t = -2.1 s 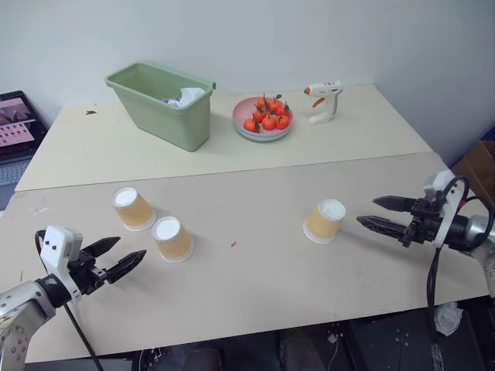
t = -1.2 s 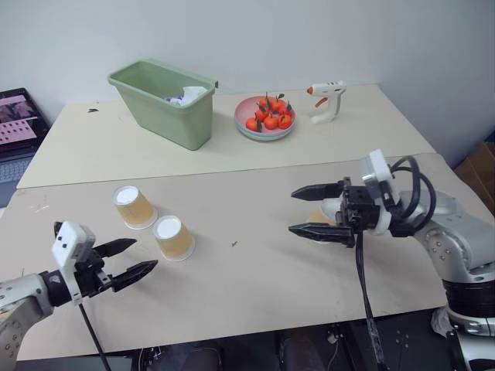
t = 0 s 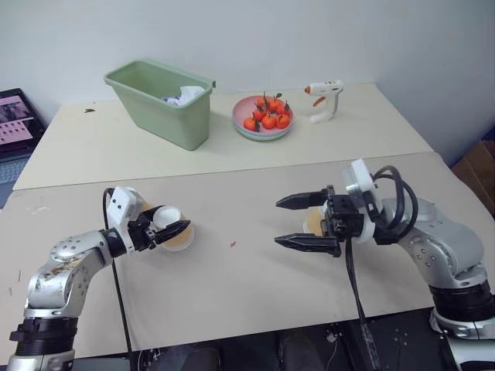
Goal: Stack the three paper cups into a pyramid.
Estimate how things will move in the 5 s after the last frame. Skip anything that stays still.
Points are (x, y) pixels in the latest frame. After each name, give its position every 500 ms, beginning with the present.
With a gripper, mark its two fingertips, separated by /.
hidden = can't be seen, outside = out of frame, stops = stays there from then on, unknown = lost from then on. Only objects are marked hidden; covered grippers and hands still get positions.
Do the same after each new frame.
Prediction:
tan paper cup: (173, 229) (217, 220) (227, 219) (236, 216) (245, 213) (243, 222) (248, 221) stops
tan paper cup: (134, 209) (142, 209) (143, 208) (145, 208) (147, 207) (147, 207) (147, 207) (147, 207) (149, 207) (150, 205) (150, 202)
left gripper: (191, 221)/(166, 206) (236, 223)/(219, 196) (247, 221)/(230, 195) (256, 217)/(237, 192) (265, 213)/(243, 189) (263, 222)/(243, 200) (270, 217)/(250, 190) (252, 178)/(228, 153) (190, 184)/(160, 169) (167, 196)/(135, 186) (158, 192)/(126, 185)
right gripper: (274, 240)/(275, 205) (271, 237)/(273, 202) (279, 232)/(283, 199) (289, 227)/(295, 196) (299, 222)/(307, 193) (297, 220)/(305, 191) (296, 222)/(304, 193) (296, 222)/(303, 191) (291, 222)/(297, 191) stops

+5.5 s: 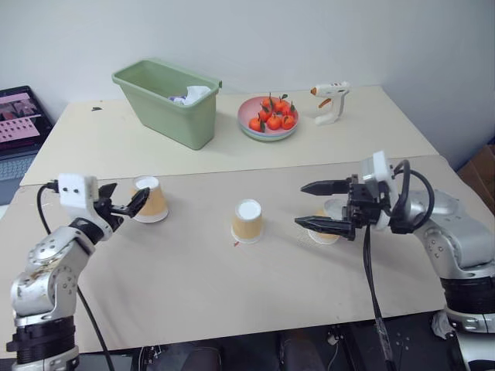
tan paper cup: (149, 199) (147, 201) (144, 202) (148, 201) (155, 199) (162, 198) (202, 216) (213, 220) stops
left gripper: (149, 188)/(118, 183) (158, 206)/(127, 198) (150, 206)/(118, 201) (150, 201)/(119, 197) (163, 195)/(135, 189) (177, 188)/(152, 182) (218, 213)/(195, 197) (230, 216)/(207, 201) (229, 204)/(205, 188) (231, 199)/(209, 179) (240, 207)/(222, 181)
right gripper: (294, 220)/(300, 189) (293, 215)/(299, 185) (292, 217)/(298, 186) (293, 216)/(300, 186) (295, 215)/(302, 185) (296, 214)/(304, 183) (296, 214)/(304, 183) (299, 214)/(306, 183) (299, 213)/(307, 182) (305, 215)/(314, 186) (320, 223)/(333, 198)

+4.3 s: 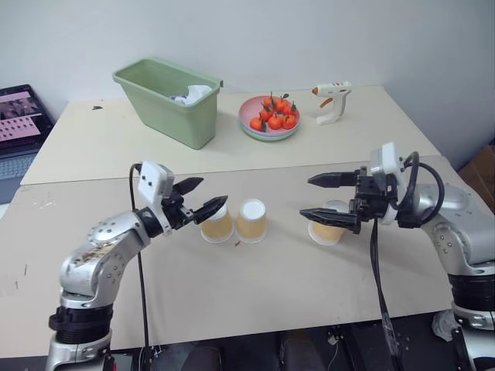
tan paper cup: (329, 223) (327, 222) (326, 221) (324, 221) (321, 220) (314, 204) (270, 184) (235, 192) (220, 192) (221, 194) (221, 196)
left gripper: (228, 196)/(203, 179) (236, 204)/(216, 180) (245, 212)/(230, 182) (248, 216)/(235, 181) (239, 207)/(222, 175) (214, 208)/(192, 182) (198, 211)/(173, 190) (194, 212)/(167, 192) (191, 210)/(163, 192) (194, 207)/(166, 189) (171, 180)/(141, 168)
right gripper: (299, 212)/(307, 181) (314, 220)/(325, 193) (328, 227)/(344, 205) (334, 228)/(353, 209) (314, 220)/(333, 201) (301, 204)/(319, 184) (262, 190)/(275, 159) (227, 201)/(235, 164) (212, 201)/(219, 165) (221, 197)/(220, 165) (253, 174)/(254, 150)

